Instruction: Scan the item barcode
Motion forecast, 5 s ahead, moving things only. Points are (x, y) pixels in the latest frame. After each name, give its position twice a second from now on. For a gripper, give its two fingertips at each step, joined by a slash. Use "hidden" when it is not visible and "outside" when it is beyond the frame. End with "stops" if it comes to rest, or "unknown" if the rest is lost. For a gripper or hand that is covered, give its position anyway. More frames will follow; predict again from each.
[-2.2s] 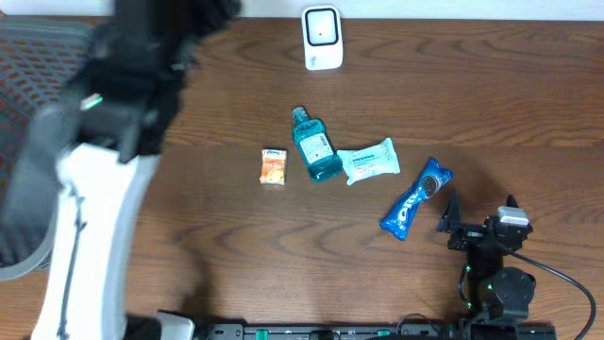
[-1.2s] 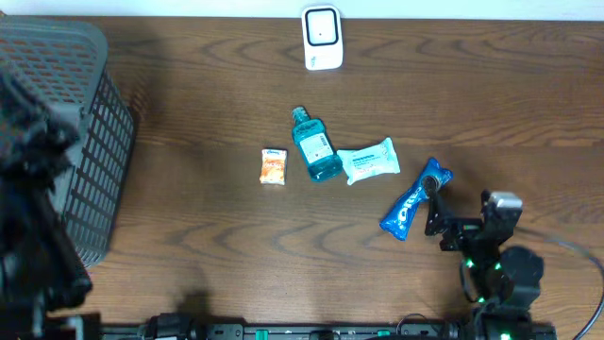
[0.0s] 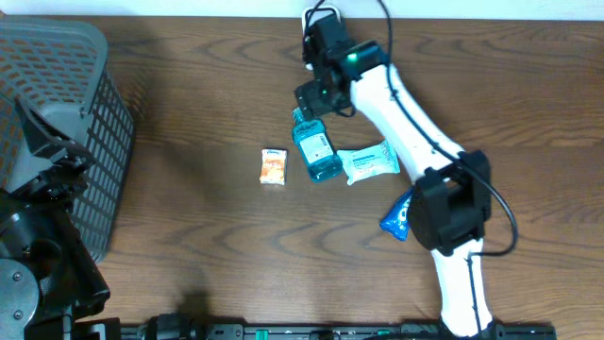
blue mouthwash bottle: (316, 146) (318, 151) (321, 156) (319, 142) (312, 133) (302, 127) (294, 119) (292, 117) (301, 137) (308, 158) (308, 158)
robot's left gripper: outside/(21, 104) outside/(6, 130) stops
robot's right gripper: (304, 108)/(338, 96) (287, 110)/(317, 99) (300, 126)/(308, 123) (303, 104)/(311, 101) (294, 97)/(303, 94) (290, 94)/(299, 90) (286, 102)/(295, 99) (284, 110)/(304, 102) (279, 108)/(306, 97) (292, 146)/(333, 126) (299, 173)/(334, 152)

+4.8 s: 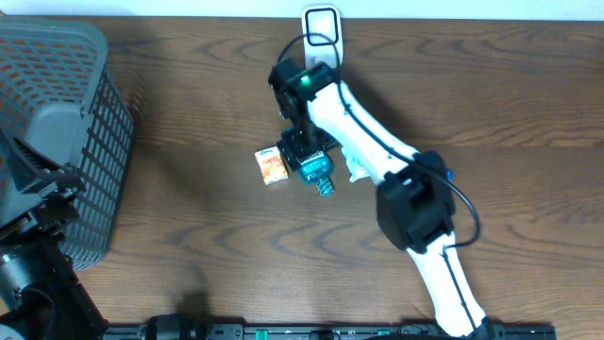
blue mouthwash bottle: (308, 158) (308, 158) (310, 160) (315, 175) (321, 180) (319, 189) (314, 155) (298, 137) (266, 142) (244, 148) (258, 139)
robot's left gripper: outside/(3, 130) outside/(3, 130) outside/(3, 130) outside/(3, 130) outside/(3, 130) outside/(3, 130) outside/(11, 127) outside/(32, 136) outside/(63, 158) (9, 215)/(79, 176) (19, 225)/(88, 188)
robot's right gripper: (297, 166)/(334, 146) (296, 169)/(329, 149) (301, 169)/(321, 158) (303, 188)/(334, 171) (319, 197)/(338, 187) (313, 207)/(335, 198) (297, 191)/(318, 192) (297, 131)/(303, 141) (267, 155)/(265, 153) (247, 174)/(239, 163) (260, 157)/(256, 150)

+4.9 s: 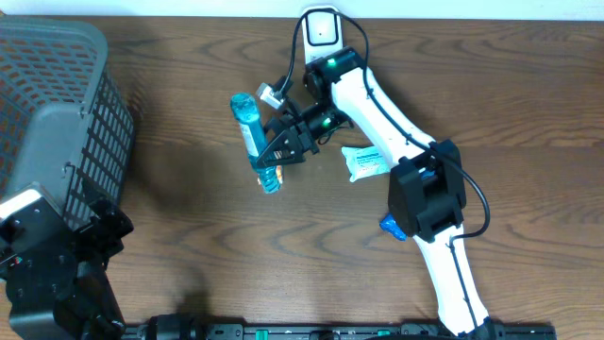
blue mouthwash bottle: (254, 140) (277, 134) (301, 94) (318, 39) (322, 32) (323, 36) (325, 40) (397, 53) (538, 84) (596, 144) (602, 167)
robot's left gripper: (16, 222)/(86, 184) (24, 232)/(93, 196) stops
robot's right gripper: (257, 161)/(251, 152) (276, 149)/(279, 148) (295, 107)/(310, 101) (308, 43)/(330, 39) (311, 28)/(335, 27) (312, 30)/(335, 31) (313, 48)/(336, 53) (351, 62)/(374, 70) (538, 82)/(560, 100) (601, 138)/outside outside

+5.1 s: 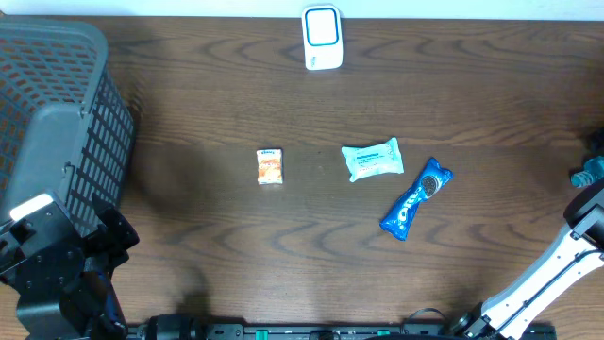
pale green wipes pack: (373, 160) (373, 160) (372, 160) (372, 160) (367, 159) (335, 156) (308, 143) (292, 157) (280, 176) (275, 201) (274, 203)
robot's right gripper: outside (575, 99)/outside (384, 120)/(430, 131) (363, 141)/(391, 171) (368, 150)/(382, 169) (329, 153)/(339, 162) (304, 136)/(304, 140) (285, 148)/(282, 145) (284, 148)/(280, 141) (273, 200)/(290, 182) (278, 216)/(294, 178)

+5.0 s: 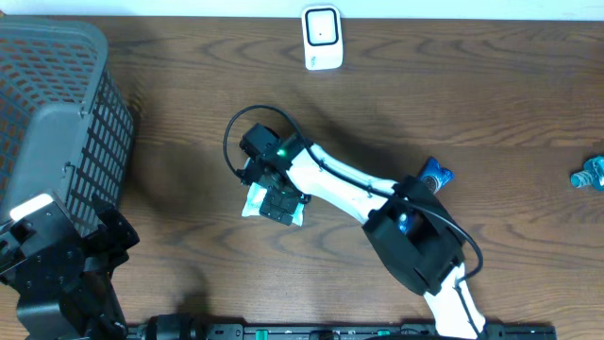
pale green wipes pack: (274, 203) (281, 202) (286, 229) (292, 256) (292, 256) (292, 256) (304, 233) (317, 210) (324, 205) (327, 197) (317, 190)
robot's right gripper: (278, 215)/(295, 178) (298, 195)/(303, 186) (288, 226)/(295, 218) (286, 219)/(294, 199) (288, 246)/(316, 211) (288, 273)/(288, 273) (295, 289)/(295, 289) (299, 216)/(300, 215) (295, 208)/(330, 192) (328, 211)/(339, 206) (327, 215)/(328, 214)

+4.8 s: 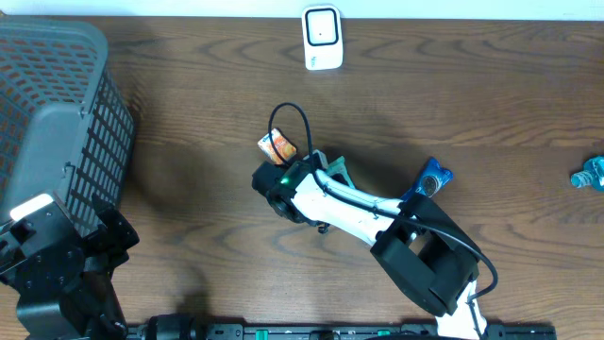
pale green wipes pack: (332, 184) (293, 198) (267, 204) (270, 170) (298, 81) (323, 15) (329, 14) (336, 13) (347, 35) (428, 76) (540, 111)
robot's right gripper: (345, 197)/(346, 197) (296, 235)/(296, 234) (266, 207)/(266, 206) (268, 193)/(268, 192) (300, 65)/(301, 65) (340, 20)/(341, 19) (346, 19)/(347, 18) (349, 23)/(350, 22) (348, 29)/(349, 28) (441, 75)/(442, 74) (569, 140)/(581, 146)

